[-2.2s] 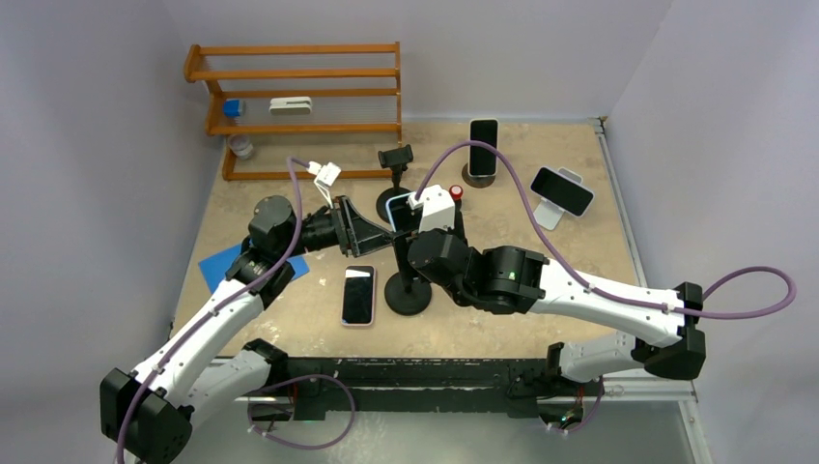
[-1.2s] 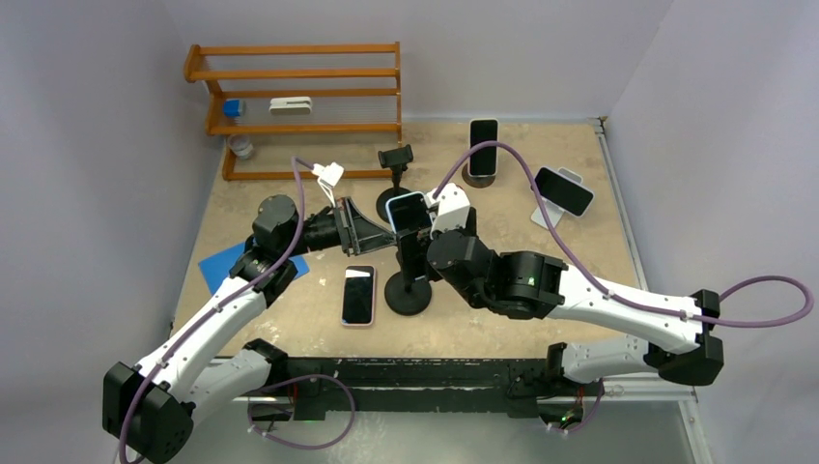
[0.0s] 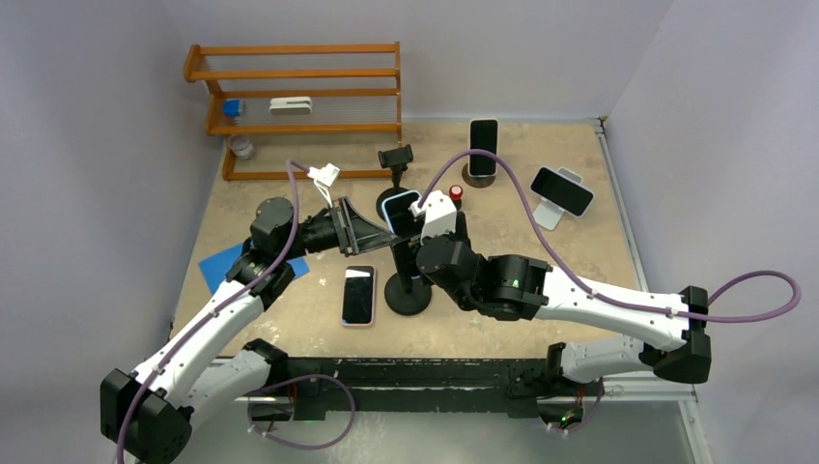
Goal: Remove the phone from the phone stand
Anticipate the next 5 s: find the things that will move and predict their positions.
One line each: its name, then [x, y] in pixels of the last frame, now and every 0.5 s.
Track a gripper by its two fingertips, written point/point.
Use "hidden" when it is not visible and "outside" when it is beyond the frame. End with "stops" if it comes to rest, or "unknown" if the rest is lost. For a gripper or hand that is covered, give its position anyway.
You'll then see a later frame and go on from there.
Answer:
phone in light blue case: [407, 220] [407, 220] [408, 222] [408, 224] [409, 226] [409, 227] [409, 227] [407, 229] [413, 217] [415, 214] [412, 200]
robot's left gripper: [395, 238]/[397, 237] [395, 239]/[396, 238] [395, 240]/[397, 240] [394, 241]/[395, 241] [393, 242]/[394, 243] [391, 244]/[393, 244] [393, 243]/[394, 244] [394, 243]/[395, 244] [393, 244]/[395, 244] [389, 249]/[395, 250] [362, 225]/[373, 234]
robot's right gripper: [397, 257]/[437, 239] [398, 256]/[436, 239] [402, 256]/[435, 241] [402, 257]/[434, 242] [403, 258]/[434, 244] [402, 259]/[433, 245] [403, 258]/[433, 244] [402, 259]/[431, 244] [406, 248]/[435, 234] [407, 247]/[436, 232] [409, 237]/[438, 218]

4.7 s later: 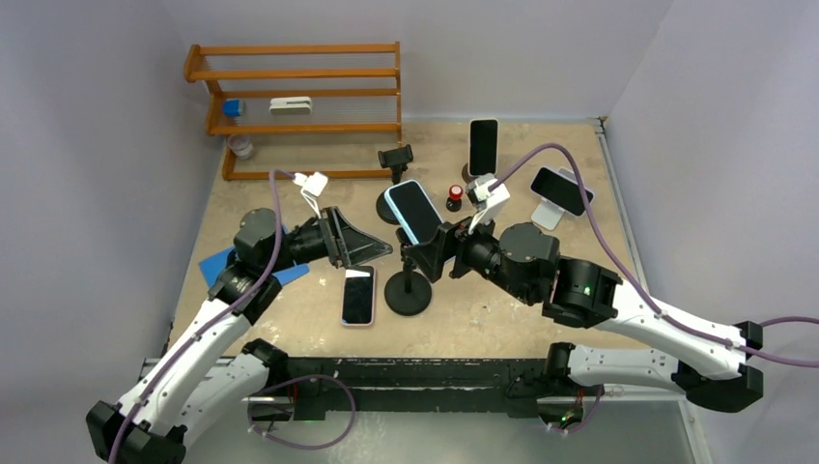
phone in light blue case: [416, 213] [410, 192] [391, 181] [379, 182] [378, 182] [376, 182] [375, 184] [372, 187] [361, 199] [326, 209] [330, 233]
robot's left gripper: [383, 243]/[390, 247] [351, 215]/[363, 229] [350, 191]/[362, 207] [358, 180]/[369, 185] [367, 185]/[374, 187] [371, 189]/[376, 190] [374, 190]/[376, 190] [373, 194]/[375, 194] [360, 197]/[362, 197] [319, 206]/[322, 207] [328, 235]/[331, 236]
robot's right gripper: [409, 245]/[438, 229] [401, 227]/[431, 207] [378, 214]/[412, 193] [367, 215]/[403, 195] [365, 213]/[402, 194] [363, 213]/[401, 194] [361, 214]/[398, 195] [357, 220]/[400, 197] [384, 214]/[427, 188] [407, 266]/[441, 240] [403, 279]/[432, 258]

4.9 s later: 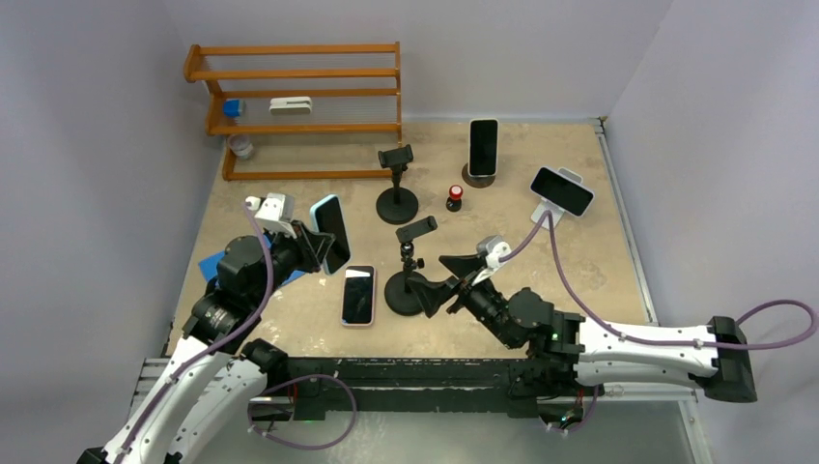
phone in light blue case: [330, 233] [327, 233] [324, 233] [315, 232] [297, 230] [281, 228] [280, 229] [279, 229] [282, 229] [285, 229] [313, 239]
tall black clamp phone stand: [409, 270] [409, 270] [409, 270] [400, 260] [376, 233] [350, 204] [340, 187] [337, 178] stops
robot's left gripper: [328, 233]/[332, 234] [320, 233]/[324, 234] [321, 233]/[325, 234] [320, 233]/[324, 234] [296, 229]/[300, 230] [280, 229]/[284, 229] [278, 229]/[283, 229] [279, 230]/[283, 230] [279, 230]/[284, 230] [283, 230]/[287, 230] [304, 231]/[308, 231]
robot's right gripper: [408, 279]/[437, 258] [396, 259]/[426, 245] [389, 250]/[411, 239] [392, 246]/[406, 238] [369, 214]/[385, 205] [324, 183]/[339, 174] [311, 161]/[325, 154] [311, 159]/[325, 152] [303, 156]/[334, 143] [320, 159]/[356, 144] [350, 180]/[386, 163]

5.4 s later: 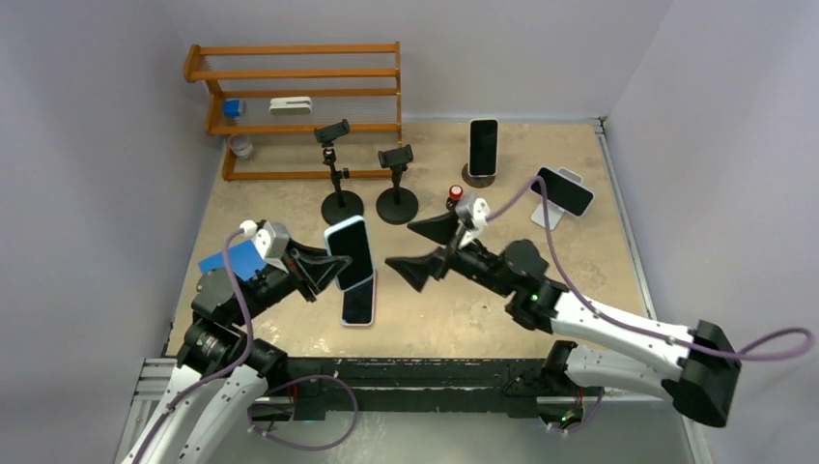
phone in light blue case: [349, 253] [368, 274] [380, 289] [382, 287] [383, 285] [388, 286] [394, 287] stops
robot's left gripper: [348, 252]/[350, 255] [375, 286]/[375, 290] [379, 287]/[378, 291] [380, 285]/[379, 289] [379, 283]/[379, 287] [372, 252]/[375, 275] [336, 206]/[353, 218] [322, 214]/[339, 224] [315, 215]/[333, 222] stops
robot's right gripper: [387, 258]/[406, 225] [408, 299]/[413, 258] [398, 306]/[395, 275] [385, 300]/[384, 283] [379, 291]/[379, 289] [392, 289]/[393, 286] [398, 290]/[400, 288] [397, 292]/[399, 291] stops

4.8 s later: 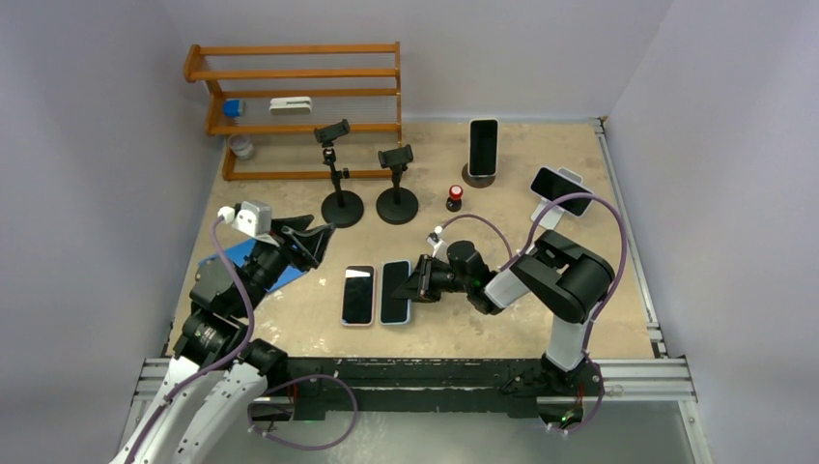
robot's left gripper: [314, 215]/[333, 222] [315, 215]/[334, 222] [315, 215]/[334, 222] [316, 215]/[334, 222] [316, 215]/[334, 222] [316, 215]/[334, 223] [322, 217]/[341, 227] [333, 221]/[350, 233] [338, 220]/[355, 231] [335, 220]/[352, 230] [329, 221]/[346, 234]
robot's right gripper: [393, 293]/[395, 295] [393, 293]/[400, 296] [398, 289]/[407, 292] [404, 287]/[413, 290] [414, 282]/[424, 285] [442, 247]/[455, 249] [478, 184]/[508, 192] [459, 139]/[494, 151] [466, 129]/[500, 144] [472, 118]/[506, 132] [470, 127]/[505, 134]

